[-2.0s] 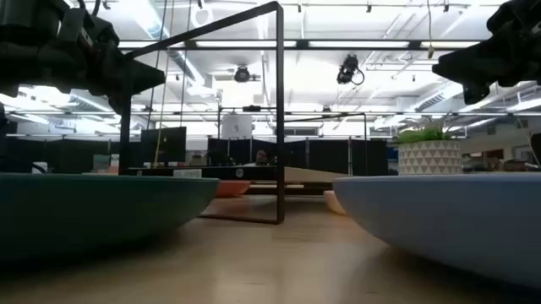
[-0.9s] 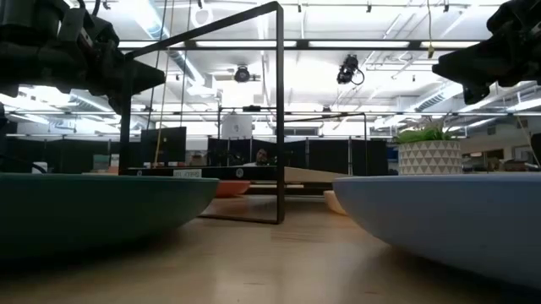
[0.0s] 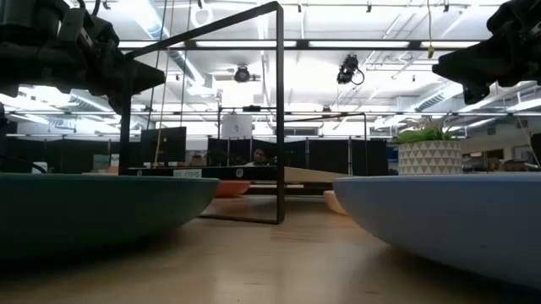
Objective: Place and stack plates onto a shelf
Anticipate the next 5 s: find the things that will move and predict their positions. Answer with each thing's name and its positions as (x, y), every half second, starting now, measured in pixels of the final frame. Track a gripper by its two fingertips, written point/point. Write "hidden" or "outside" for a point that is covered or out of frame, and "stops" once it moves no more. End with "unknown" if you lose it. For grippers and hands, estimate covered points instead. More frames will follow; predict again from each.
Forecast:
small orange plate: hidden hidden hidden hidden hidden hidden hidden hidden hidden (386, 141) (330, 159)
robot's left gripper: (165, 78)/(164, 74) (165, 78)/(164, 74) (163, 41)/(162, 36) (157, 27)/(154, 23) stops
robot's right gripper: (437, 63)/(431, 70) (437, 64)/(431, 70) (436, 42)/(430, 49) (421, 50)/(418, 58) (405, 113)/(405, 116) (479, 159)/(475, 160) (532, 194)/(511, 189) (538, 210)/(530, 208) (499, 158)/(498, 158) (380, 131)/(379, 131) (337, 162)/(337, 162)

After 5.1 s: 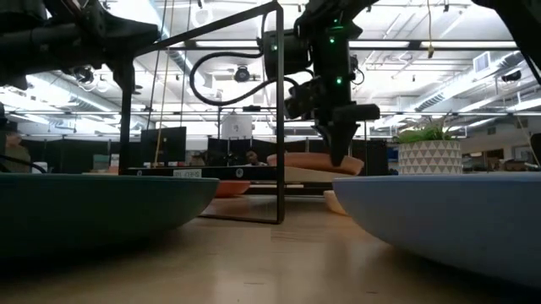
small peach plate: (396, 205) (396, 205) (396, 205) (396, 205) (395, 205) (394, 205) hidden (397, 149) (328, 134) (307, 143) (308, 151)
robot's left gripper: (160, 34)/(157, 29) (161, 39)/(158, 34) (161, 40)/(158, 35) (161, 40)/(158, 35) (161, 39)/(158, 35) (161, 39)/(158, 35) (161, 39)/(158, 34) (161, 39)/(158, 34) (161, 41)/(158, 37) (162, 48)/(159, 44) (162, 52)/(160, 48)
robot's right gripper: (338, 165)/(337, 165) (347, 150)/(341, 148) (400, 154)/(387, 152) (500, 183)/(470, 180) (531, 187)/(492, 184) (524, 199)/(512, 198) outside (473, 110)/(473, 110) (361, 127)/(361, 127) (339, 141)/(338, 140) (333, 126)/(329, 125)

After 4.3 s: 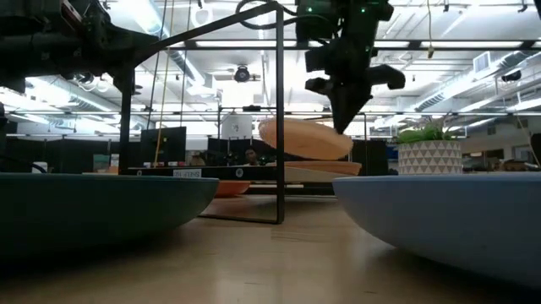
small peach plate: (306, 139) (307, 147) (309, 155) (310, 162) stops
red-orange plate: (211, 188) (211, 188) (211, 188) (211, 188) (211, 188) (211, 188) (211, 188) (211, 188) (210, 187) (209, 157) (210, 136)
robot's left gripper: (161, 45)/(159, 40) (162, 49)/(159, 45) (162, 52)/(159, 49) (162, 52)/(159, 47) (177, 64)/(177, 61) (184, 126)/(186, 124) (186, 158)/(188, 157) (205, 169)/(208, 171) (197, 191)/(196, 195) (191, 144)/(190, 144) (150, 143)/(148, 144)
robot's right gripper: (339, 132)/(338, 132) (340, 139)/(335, 138) (346, 144)/(344, 143) (338, 148)/(337, 148) (331, 120)/(331, 120) (347, 118)/(347, 118) (351, 110)/(351, 110) (360, 131)/(360, 131) (358, 132)/(358, 132) (359, 135)/(359, 134) (350, 124)/(350, 124)

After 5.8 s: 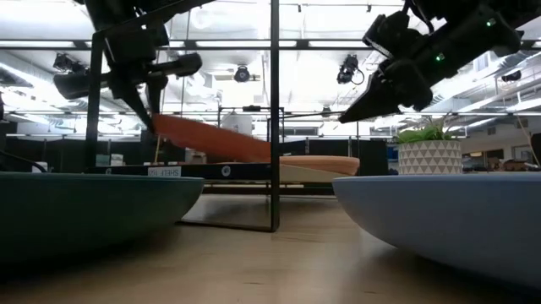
red-orange plate: (216, 141) (231, 106) (247, 70) (255, 58) (264, 46) (278, 53) (270, 86) (256, 110) (250, 121) (243, 133) (238, 143)
robot's left gripper: (159, 132)/(158, 132) (186, 88)/(184, 89) (197, 76)/(195, 77) (206, 62)/(204, 63) (218, 43)/(208, 46) (197, 5)/(179, 3) outside outside outside outside (190, 41)/(188, 30)
robot's right gripper: (339, 120)/(339, 120) (319, 81)/(316, 77) (313, 65)/(306, 41) (294, 61)/(290, 44) (297, 62)/(294, 51) (316, 63)/(312, 51) (311, 107)/(305, 95) (286, 141)/(281, 125) (289, 141)/(278, 113) (323, 130)/(302, 94) (323, 108)/(308, 79)

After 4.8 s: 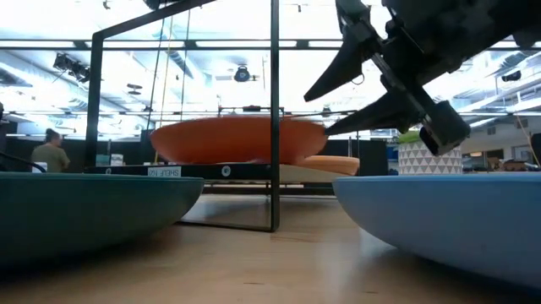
magenta plate: hidden hidden hidden hidden hidden hidden hidden hidden (186, 90) (212, 105) (231, 137)
robot's left gripper: outside (143, 106)/(137, 101) (107, 140)/(90, 138) (130, 138)/(124, 140) (143, 160)/(144, 159) (132, 185)/(133, 186) (129, 192)/(128, 192) (144, 139)/(143, 139) (203, 85)/(203, 85) (227, 93)/(227, 92) (240, 115)/(239, 112)
robot's right gripper: (325, 130)/(307, 99) (336, 84)/(324, 60) (360, 47)/(350, 26) (365, 49)/(353, 29) (363, 52)/(350, 31) (358, 54)/(345, 35) (357, 50)/(344, 31) (355, 51)/(343, 33) (352, 54)/(344, 35) (347, 53)/(341, 35) (347, 52)/(340, 34)

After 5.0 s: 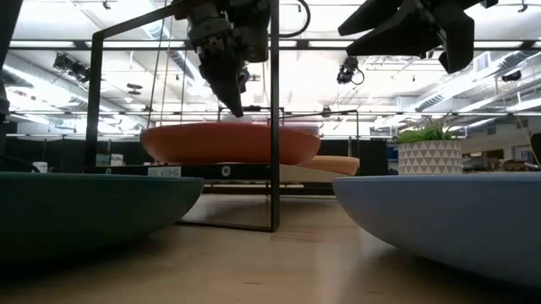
dark green plate: (55, 216) (55, 216) (55, 216) (55, 216) (55, 216) (52, 217) (50, 217) hidden hidden (207, 2) (218, 49)
robot's left gripper: (240, 115)/(239, 112) (257, 52)/(251, 44) outside outside outside outside outside outside outside outside (252, 0)/outside
robot's right gripper: (347, 52)/(340, 34) (354, 62)/(346, 44) (376, 93)/(366, 77) (375, 95)/(368, 78) (345, 92)/(343, 78) (332, 93)/(331, 81) (325, 88)/(325, 77) (322, 85)/(322, 75) (322, 85)/(322, 73) (339, 76)/(340, 63) (355, 91)/(354, 82)

